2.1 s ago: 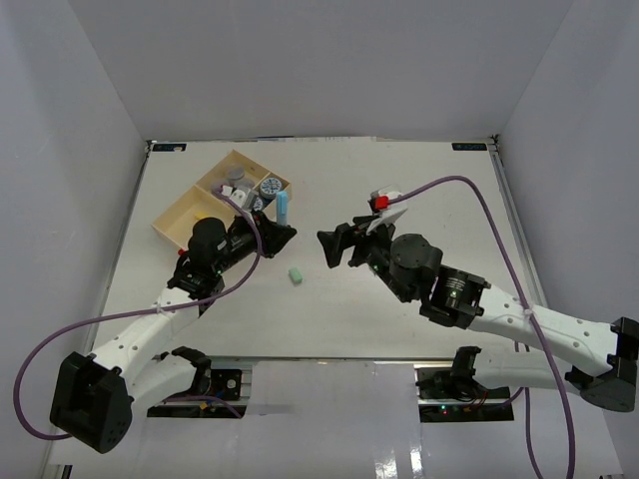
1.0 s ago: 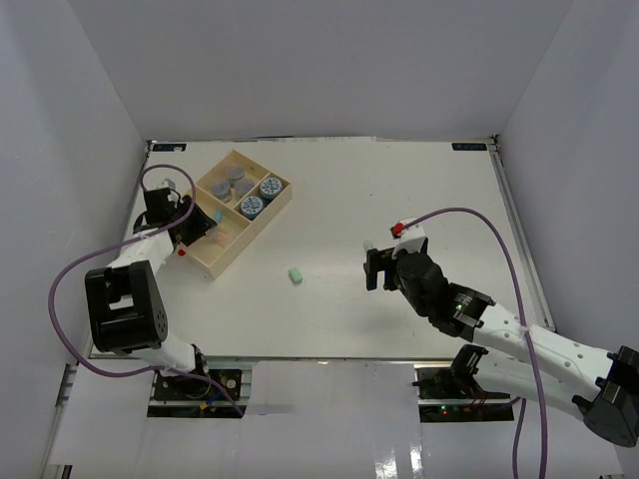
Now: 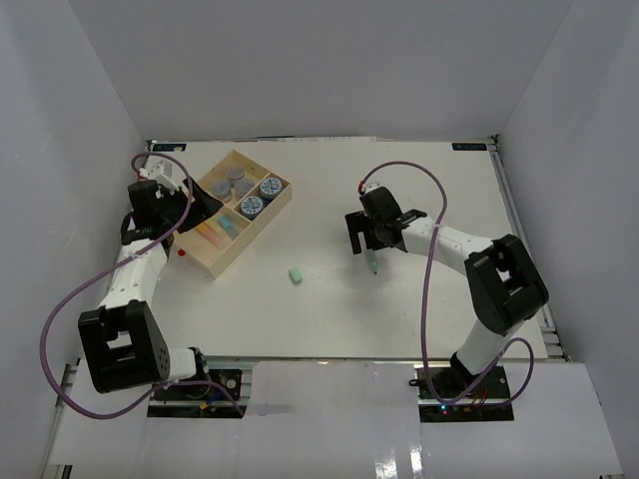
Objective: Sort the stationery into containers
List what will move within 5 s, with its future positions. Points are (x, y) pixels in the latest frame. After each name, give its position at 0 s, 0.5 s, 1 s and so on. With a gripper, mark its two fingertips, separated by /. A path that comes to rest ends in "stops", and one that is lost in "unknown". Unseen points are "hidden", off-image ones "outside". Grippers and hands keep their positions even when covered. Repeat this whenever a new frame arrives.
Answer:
green highlighter body: (370, 257) hidden hidden hidden (369, 259) (370, 254) (369, 251) (370, 247) (370, 238) (369, 226) (354, 218)
robot's left gripper: (201, 214)/(221, 203) (204, 212)/(223, 202) (205, 212)/(224, 201) (206, 212)/(225, 201) (206, 212)/(226, 201) (206, 212)/(226, 201) (206, 211)/(226, 200) (207, 211)/(226, 200) (207, 211)/(226, 200) (253, 208)/(274, 210) (291, 214)/(310, 229)
robot's right gripper: (357, 246)/(386, 238) (345, 257)/(372, 245) (332, 271)/(355, 252) (333, 280)/(355, 260) (340, 250)/(372, 240) (357, 246)/(384, 246) (361, 246)/(382, 247) (362, 247)/(378, 249) (367, 246)/(375, 247) (363, 213)/(371, 212) (343, 201)/(351, 199)

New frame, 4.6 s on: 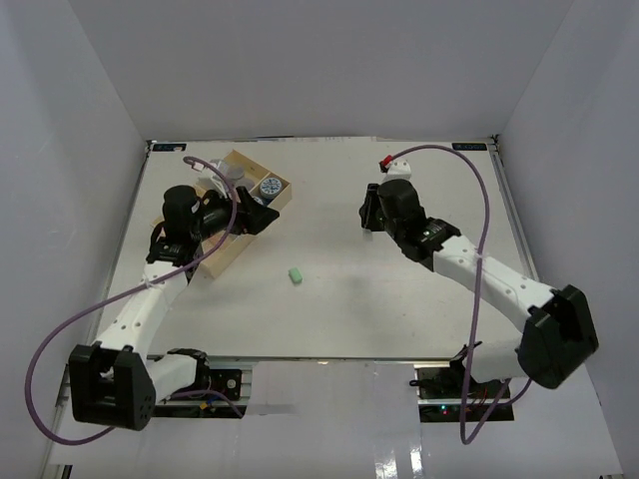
green highlighter body: (367, 224) (353, 218) (339, 213) (338, 212) (338, 211) (337, 218) (337, 228) (339, 236) (341, 242) (341, 246) (341, 249)
robot's left gripper: (255, 209)/(277, 211) (294, 216)/(314, 231) (326, 221)/(348, 233) (334, 217)/(350, 225) (337, 216)/(350, 223) (344, 224)/(347, 227) (344, 237)/(347, 240) (346, 250)/(349, 253) (347, 250)/(349, 254) (350, 254)/(352, 259) (349, 259)/(350, 264)
robot's right gripper: (362, 210)/(370, 210) (342, 202)/(349, 199) (334, 206)/(342, 204) (334, 208)/(342, 206) (332, 206)/(340, 204) (329, 211)/(337, 209) (330, 221)/(348, 214) (346, 227)/(365, 212) (342, 250)/(352, 228) (341, 250)/(345, 235) (342, 249)/(343, 243)

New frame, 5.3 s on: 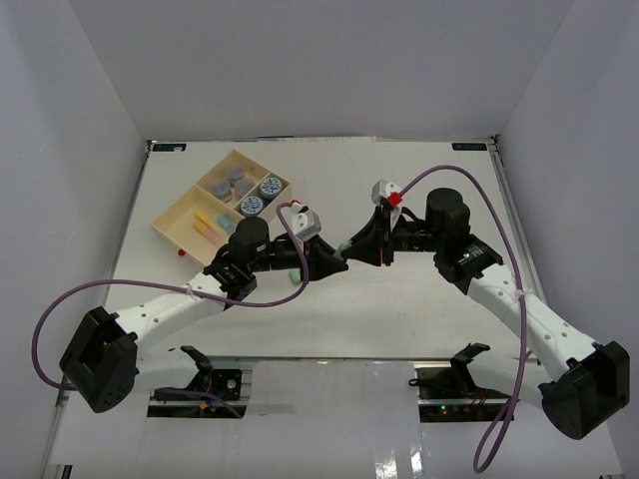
green highlighter body: (340, 249) (340, 250) (339, 250) (333, 246) (280, 200) (234, 194) (227, 195) stops
robot's left gripper: (348, 261)/(349, 267) (350, 264)/(351, 271) (352, 265)/(352, 270) (343, 254)/(345, 259) (285, 203)/(289, 205) (237, 201)/(242, 201) (221, 201)/(227, 201) (224, 204)/(229, 204) (228, 204)/(233, 204) stops
robot's right gripper: (341, 251)/(341, 246) (339, 254)/(339, 249) (339, 255)/(339, 250) (341, 260)/(349, 228) (340, 251)/(358, 229) (293, 278)/(315, 258) (289, 280)/(304, 265) (299, 283)/(304, 278) (335, 292)/(338, 285) (334, 297)/(344, 275) (340, 295)/(352, 274)

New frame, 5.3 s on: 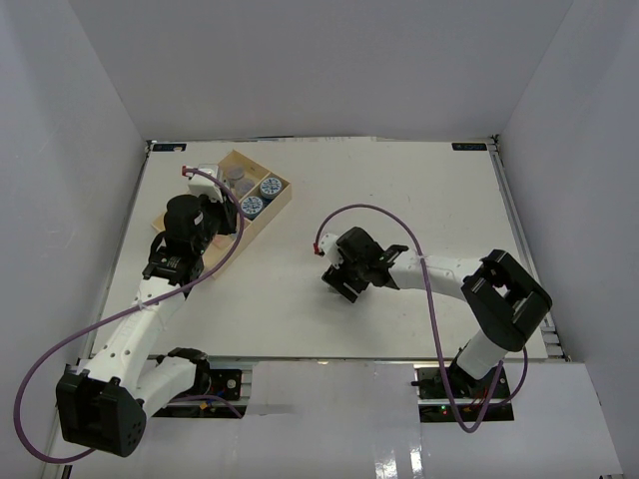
green highlighter body: (226, 197) (226, 197) (226, 197) (226, 197) (226, 197) (227, 197) (228, 197) (229, 197) (237, 199) (260, 208) (267, 211)
robot's left gripper: (232, 204)/(237, 204) (232, 204)/(237, 204) (232, 204)/(238, 204) (233, 204)/(238, 204) (232, 203)/(238, 203) (233, 203)/(238, 203) (233, 203)/(239, 203) (234, 203)/(239, 203) (245, 205)/(249, 206) (274, 215)/(278, 218) (281, 217)/(284, 220)
robot's right gripper: (343, 292)/(356, 271) (346, 285)/(360, 265) (350, 282)/(365, 262) (350, 258)/(377, 242) (342, 263)/(370, 259) (327, 278)/(351, 274) (326, 282)/(344, 279) (334, 281)/(342, 280) (331, 258)/(339, 257) (323, 175)/(333, 173) (282, 157)/(292, 154)

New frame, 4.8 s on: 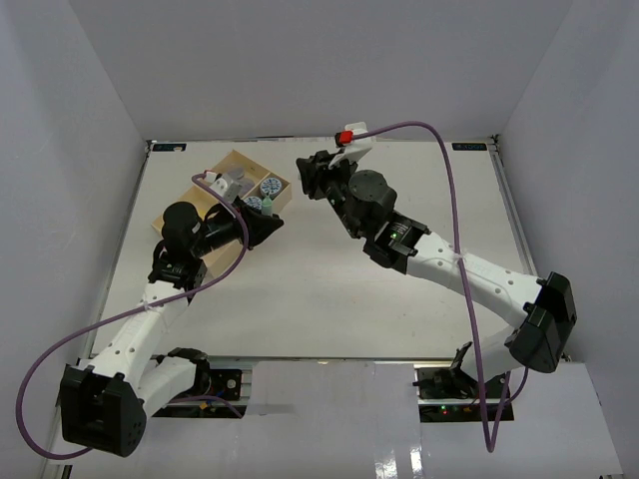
robot's left gripper: (280, 217)/(283, 220) (280, 216)/(283, 219) (278, 214)/(281, 217) (278, 214)/(281, 216) (277, 215)/(281, 218) (276, 220)/(279, 222) (277, 234)/(280, 236) (275, 241)/(278, 243) (276, 239)/(279, 241) (274, 226)/(277, 228) (274, 219)/(277, 221)
robot's right gripper: (299, 159)/(309, 157) (263, 157)/(273, 154) (257, 168)/(267, 165) (257, 174)/(267, 170) (256, 183)/(266, 180) (256, 190)/(266, 186) (258, 206)/(268, 203) (257, 215)/(267, 212) (258, 211)/(268, 208) (255, 211)/(270, 205) (250, 189)/(278, 179)

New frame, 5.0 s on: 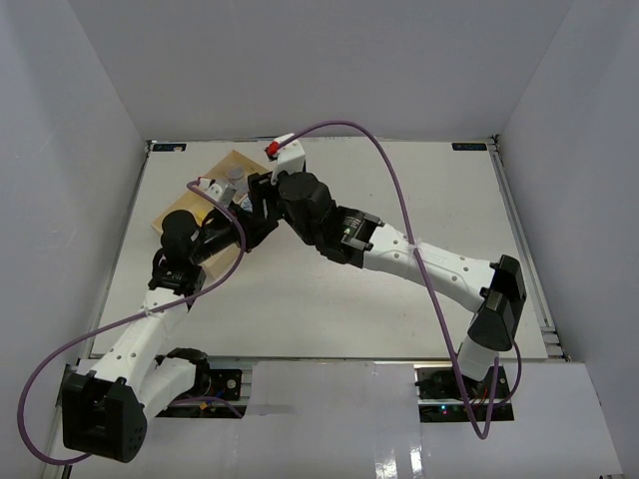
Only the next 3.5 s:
green highlighter body: (264, 214) (262, 211) hidden (217, 228) (224, 229) stops
green highlighter cap: hidden (261, 198) hidden (212, 218) stops
robot's left gripper: (274, 218)/(277, 221) (274, 219)/(277, 221) (228, 215)/(232, 214) (204, 234)/(216, 224) (184, 213)/(208, 198) (172, 223)/(208, 220) (152, 255)/(190, 247) (148, 266)/(185, 258)
robot's right gripper: (250, 192)/(277, 181) (284, 158)/(323, 149) (384, 207)/(422, 204) (400, 235)/(436, 231) (430, 238)/(468, 237) (470, 249)/(509, 250) (483, 250)/(525, 250) (474, 249)/(516, 248)

